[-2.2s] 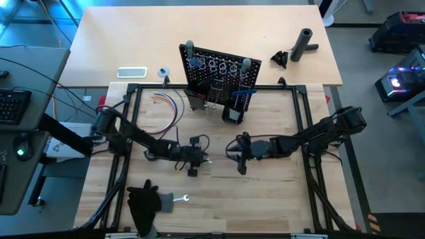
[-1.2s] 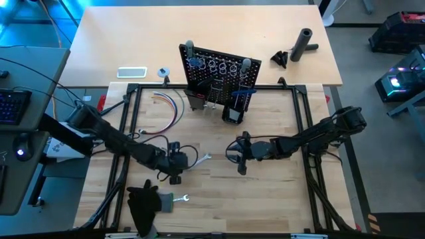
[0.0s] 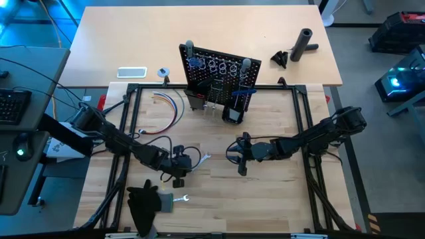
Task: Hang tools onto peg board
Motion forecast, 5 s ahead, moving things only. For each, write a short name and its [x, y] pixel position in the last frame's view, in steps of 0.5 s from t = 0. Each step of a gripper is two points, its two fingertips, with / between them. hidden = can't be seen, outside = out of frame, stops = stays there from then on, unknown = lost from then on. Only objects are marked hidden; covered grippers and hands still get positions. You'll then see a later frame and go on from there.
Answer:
robot's right gripper: [225, 156]/[226, 151] [225, 156]/[226, 151] [225, 156]/[226, 151] [225, 159]/[226, 153] [219, 168]/[217, 162] [210, 167]/[208, 161] [210, 167]/[208, 161] [211, 165]/[210, 160] [212, 166]/[212, 165] stops

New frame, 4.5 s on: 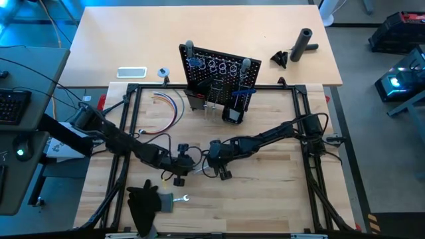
silver wrench: [203, 169] [204, 169] [205, 169] [205, 169] [206, 169] [210, 168] [213, 166] [215, 165] stops
robot's left gripper: [195, 164]/[194, 169] [194, 169]/[193, 174] [196, 170]/[196, 175] [196, 171]/[196, 171] [196, 172]/[196, 172] [199, 173]/[199, 173] [206, 171]/[206, 172] [206, 169]/[206, 170] stops
robot's right gripper: [213, 167]/[213, 167] [214, 167]/[214, 167] [213, 167]/[213, 167] [213, 167]/[213, 167] [214, 168]/[213, 165] [214, 165]/[213, 160] [217, 155]/[216, 151] [222, 150]/[222, 147] [223, 150]/[223, 149] [222, 150]/[222, 149] [220, 152]/[221, 152]

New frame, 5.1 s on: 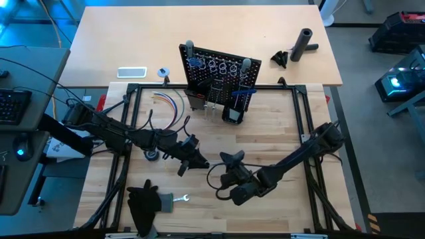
silver wrench: [216, 164] [216, 161] [213, 161] [209, 162] [208, 162] [207, 162] [208, 162] [211, 159] [212, 156] [212, 146] [212, 134]
robot's left gripper: [209, 166]/[209, 169] [209, 167]/[207, 172] [210, 162]/[208, 169] [207, 153]/[207, 160] [208, 154]/[208, 164] [209, 159]/[209, 163] [209, 163]/[209, 163] [208, 158]/[208, 158] [209, 154]/[210, 155] [209, 152]/[209, 155] [200, 141]/[203, 150]
robot's right gripper: [220, 152]/[221, 152] [220, 155]/[220, 154] [217, 164]/[217, 163] [212, 164]/[212, 163] [209, 166]/[209, 165] [206, 166]/[206, 165] [207, 167]/[206, 164] [210, 160]/[210, 156] [212, 155]/[212, 154] [213, 152]/[213, 152] [219, 144]/[219, 144]

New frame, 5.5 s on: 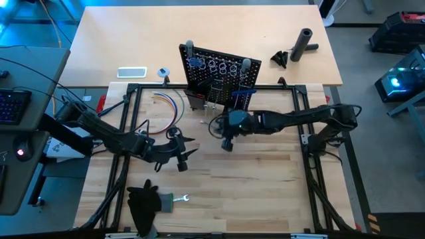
silver wrench: [212, 123] [212, 115] [212, 109] [211, 108] [211, 109] [211, 108] [209, 108] stops
silver wrench: [177, 200] [177, 200] [177, 200] [177, 200] [177, 200] [177, 200] [177, 200] [177, 200] [177, 199] [182, 192] [186, 186]
robot's left gripper: [195, 140]/[197, 149] [195, 146]/[197, 155] [195, 146]/[197, 155] [196, 146]/[197, 155] [195, 146]/[197, 155] [195, 146]/[197, 155] [196, 147]/[197, 156] [193, 160]/[193, 169] [184, 183]/[182, 191] [188, 191]/[187, 199] [194, 174]/[194, 180]
robot's right gripper: [214, 132]/[214, 132] [214, 127]/[214, 127] [214, 121]/[214, 120] [214, 121]/[214, 121] [212, 121]/[212, 121] [215, 117]/[215, 117] [215, 118]/[216, 116] [214, 128]/[216, 125] [214, 149]/[215, 145] [218, 159]/[219, 155] [218, 158]/[219, 154]

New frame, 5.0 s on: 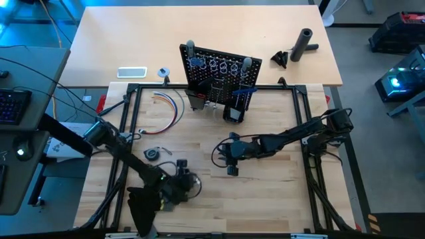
silver wrench: [186, 186] [192, 175] [192, 178] [191, 179] [191, 179] [192, 177] [195, 176] [201, 174] [204, 173] stops
robot's left gripper: [194, 174]/[194, 180] [200, 167]/[200, 173] [188, 179]/[188, 185] [178, 181]/[179, 186] [181, 186]/[181, 186] [181, 187]/[181, 187] [185, 183]/[185, 183] [190, 180]/[190, 180] [194, 177]/[194, 177] stops
robot's right gripper: [218, 158]/[219, 154] [220, 160]/[221, 156] [220, 161]/[220, 157] [219, 160]/[219, 156] [219, 160]/[219, 156] [219, 160]/[219, 156] [213, 170]/[212, 166] [210, 174]/[208, 166] [210, 171]/[208, 163] [211, 172]/[208, 165] [215, 172]/[214, 169]

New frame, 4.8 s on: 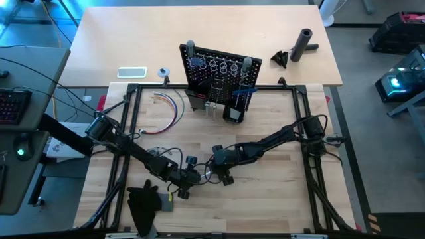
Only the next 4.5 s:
silver wrench: [207, 175] [208, 173] [212, 166] [212, 167] [212, 168] [212, 169] [213, 169] [218, 169] [223, 168] [227, 166]
robot's left gripper: [197, 179]/[197, 179] [198, 176]/[198, 176] [198, 166]/[198, 169] [200, 165]/[200, 169] [203, 164]/[204, 171] [207, 166]/[207, 172] [207, 169]/[207, 170] [211, 172]/[211, 173] [217, 174]/[217, 174] [221, 173]/[220, 173]
robot's right gripper: [213, 171]/[212, 166] [215, 171]/[215, 170] [221, 164]/[221, 164] [224, 166]/[224, 165] [220, 169]/[220, 168] [218, 169]/[218, 168] [219, 168]/[219, 168] [224, 168]/[223, 164] [231, 169]/[230, 163] [234, 162]/[234, 158]

